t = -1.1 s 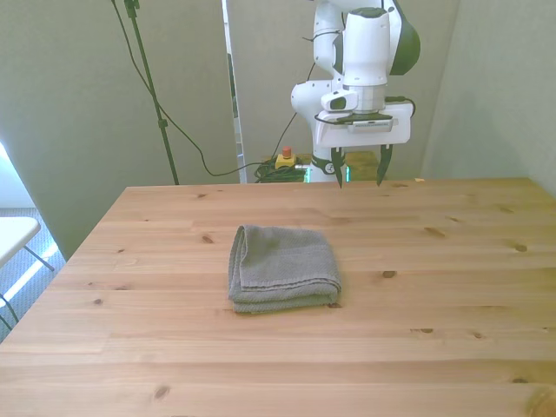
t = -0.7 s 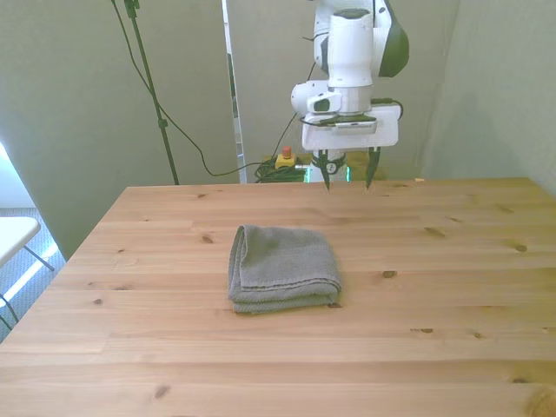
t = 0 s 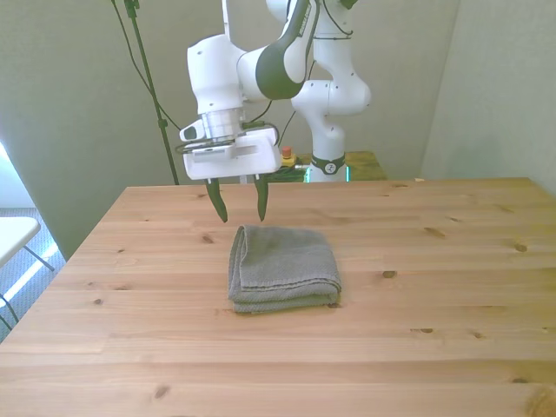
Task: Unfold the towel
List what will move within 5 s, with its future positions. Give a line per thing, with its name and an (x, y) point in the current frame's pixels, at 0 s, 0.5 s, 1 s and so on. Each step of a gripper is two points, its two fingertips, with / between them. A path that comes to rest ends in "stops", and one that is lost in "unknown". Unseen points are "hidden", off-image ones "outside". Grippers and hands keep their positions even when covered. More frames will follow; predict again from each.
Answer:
gray towel: (283, 268) (283, 268) (283, 268) (283, 268) (283, 269) (284, 269) (286, 269) (290, 267) (301, 267) (325, 265) (368, 274)
gripper: (227, 218)/(260, 217) (225, 235)/(260, 230) (228, 238)/(264, 232) (234, 245)/(271, 239) (240, 245)/(264, 241) (245, 244)/(258, 242) (254, 241)/(254, 241) (274, 227)/(274, 227) (325, 214)/(325, 214) (377, 220)/(377, 220) (432, 232)/(432, 232)

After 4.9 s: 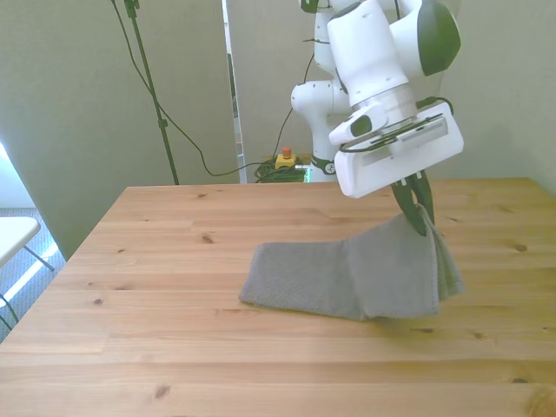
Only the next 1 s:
gray towel: (362, 273) (391, 277) (382, 288)
gripper: (424, 228)/(424, 228) (459, 234)/(459, 234) (452, 232)/(462, 222)

